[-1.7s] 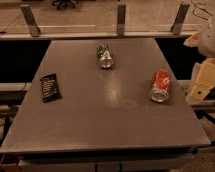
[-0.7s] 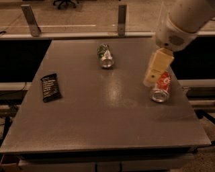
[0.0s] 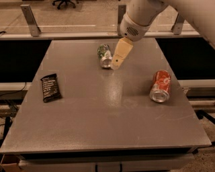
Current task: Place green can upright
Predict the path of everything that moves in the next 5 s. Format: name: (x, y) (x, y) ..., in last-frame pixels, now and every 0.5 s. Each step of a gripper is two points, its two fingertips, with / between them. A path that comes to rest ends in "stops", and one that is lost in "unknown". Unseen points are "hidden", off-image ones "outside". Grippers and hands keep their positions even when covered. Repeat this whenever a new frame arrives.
green can: (105, 56) (105, 56) (105, 56) (105, 56) (105, 56) (105, 56) (105, 56) (105, 56) (105, 56) (104, 57) (102, 53)
robot gripper: (114, 68)/(125, 35) (104, 64)/(120, 35) (94, 60)/(115, 35) (86, 56)/(114, 35) (85, 55)/(119, 37) (85, 54)/(121, 39) (84, 54)/(121, 41) (83, 54)/(121, 44) (88, 56)/(116, 48) (94, 57)/(112, 51) (91, 54)/(109, 47)

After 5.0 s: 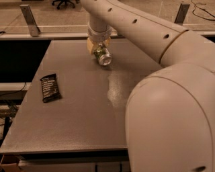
green can: (102, 53) (104, 47) (104, 45) (105, 43) (107, 40) (117, 37) (128, 33) (137, 32) (141, 35) (143, 40) (145, 45)
robot gripper: (91, 54)/(109, 47) (92, 48)/(107, 40) (91, 45)/(105, 36) (91, 42)/(104, 34) (94, 40)/(106, 31) (105, 35)/(115, 26) (116, 31)/(124, 21) (126, 29)/(133, 18) (132, 33)/(138, 22) (136, 37)/(142, 27) (138, 42)/(144, 31)

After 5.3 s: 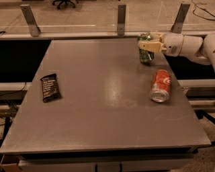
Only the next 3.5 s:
green can: (146, 48) (146, 50) (145, 50) (151, 53) (153, 54) (152, 53) stops
robot gripper: (139, 45)/(144, 34) (139, 48)/(145, 36) (139, 50)/(144, 37) (146, 56)/(148, 35) (151, 60)/(154, 33) (158, 58)/(166, 28) (170, 48)/(186, 16) (188, 41)/(207, 7)

